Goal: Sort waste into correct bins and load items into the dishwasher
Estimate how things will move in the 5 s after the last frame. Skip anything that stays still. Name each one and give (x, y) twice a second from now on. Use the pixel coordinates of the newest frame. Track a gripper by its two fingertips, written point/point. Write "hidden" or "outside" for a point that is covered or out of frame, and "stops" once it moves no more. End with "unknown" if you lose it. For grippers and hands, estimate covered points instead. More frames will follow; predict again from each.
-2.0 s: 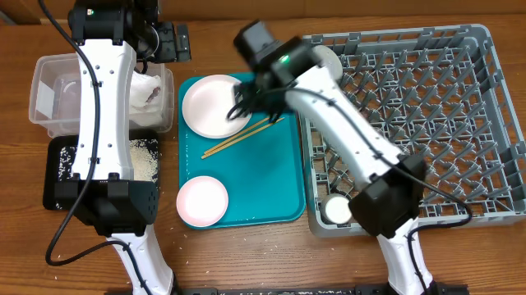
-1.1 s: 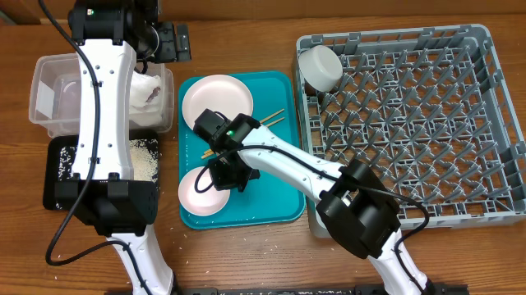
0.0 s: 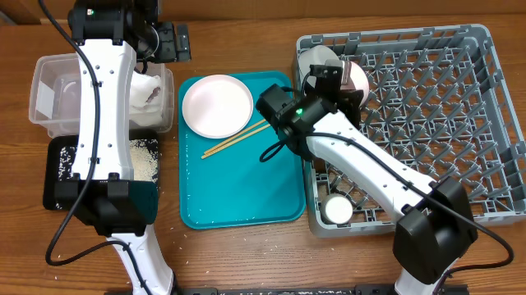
small pink bowl: (347, 84) (349, 89) (351, 94) (347, 96) (329, 117) (326, 125) stops
robot's right gripper: (363, 96)/(363, 96) (375, 100)/(375, 100) (368, 107)/(368, 107) (366, 109)/(366, 109) (324, 124)/(347, 125) (262, 109)/(300, 109) (240, 82)/(279, 85) (237, 82)/(266, 87) (235, 94)/(261, 99) (246, 85)/(268, 91) (252, 90)/(269, 94)

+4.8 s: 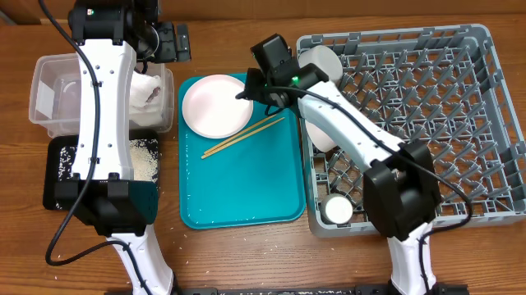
pink plate: (217, 106) (217, 106) (219, 105) (230, 89) (324, 77) (378, 70) (375, 73) (372, 76) stops
robot's right gripper: (249, 87)/(268, 92) (247, 98)/(262, 101) (252, 108)/(252, 108) (270, 85)/(270, 85) (372, 54)/(372, 54) (407, 64)/(407, 64) (409, 59)/(409, 59) (370, 82)/(406, 67) (300, 58)/(343, 48) (256, 76)/(290, 86) (239, 95)/(264, 106)

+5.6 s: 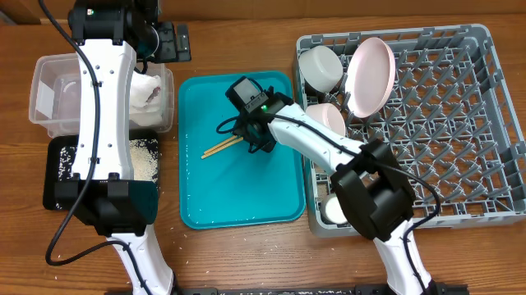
pink plate: (371, 77) (371, 77) (371, 77) (371, 77) (371, 77) (371, 77) (371, 77) (371, 77) (371, 77) (369, 73) (367, 66)
wooden chopstick: (243, 138) (243, 138) (243, 139) (244, 143) (251, 143) (262, 140) (306, 116) (394, 99) (381, 138) (370, 154) (370, 154)
wooden chopstick: (244, 131) (244, 131) (244, 131) (244, 131) (239, 128) (229, 122) (224, 118) stops
robot's right gripper: (244, 131)/(262, 141) (248, 137)/(262, 145) (253, 129)/(266, 136) (258, 139)/(269, 143) (254, 139)/(257, 140) (259, 139)/(260, 139) (318, 74)/(318, 74) (406, 72)/(406, 72) (392, 108)/(401, 110) (374, 84)/(390, 89) (231, 77)/(252, 79)

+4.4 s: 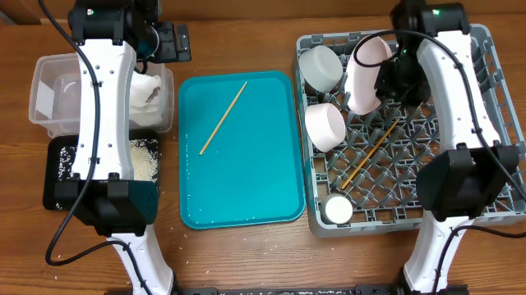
wooden chopstick: (224, 118) (224, 118) (224, 118) (224, 118) (224, 118) (224, 118) (224, 118) (227, 120) (242, 129) (259, 138) (268, 142)
robot's right gripper: (383, 99)/(399, 103) (248, 66)/(270, 68) (230, 106)/(247, 109) (223, 111)/(239, 113) (234, 128)/(248, 128) (214, 107)/(231, 105) (203, 108)/(220, 106) (207, 121)/(224, 118) (205, 121)/(221, 118) (227, 131)/(243, 130) (263, 125)/(280, 130)

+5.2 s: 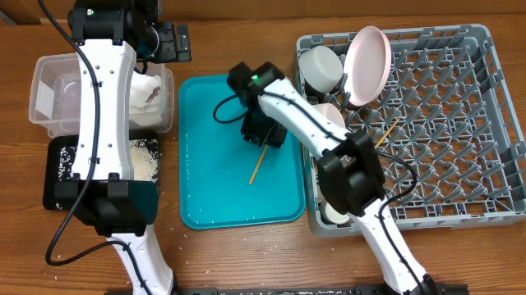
wooden chopstick: (268, 143) (265, 142) (289, 114) (324, 97) (386, 125) (382, 147) (376, 150) (372, 152) stops
robot's right gripper: (260, 143)/(275, 147) (263, 148)/(264, 148) (267, 125)/(267, 125) (325, 76)/(326, 76) (395, 122)/(395, 122) (379, 137)/(390, 144) (369, 96)/(395, 110) (426, 107)/(483, 125) (471, 101)/outside (403, 154)/(447, 156) (391, 163)/(432, 164)

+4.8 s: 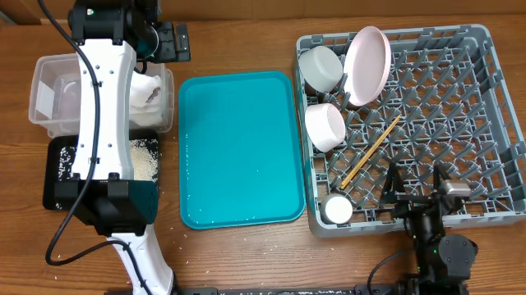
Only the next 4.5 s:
robot's left gripper: (140, 57)/(184, 51) (140, 57)/(184, 51) (140, 57)/(184, 51) (124, 27)/(175, 25) (121, 141)/(170, 139) (133, 167)/(179, 166) (137, 175)/(182, 173) stops

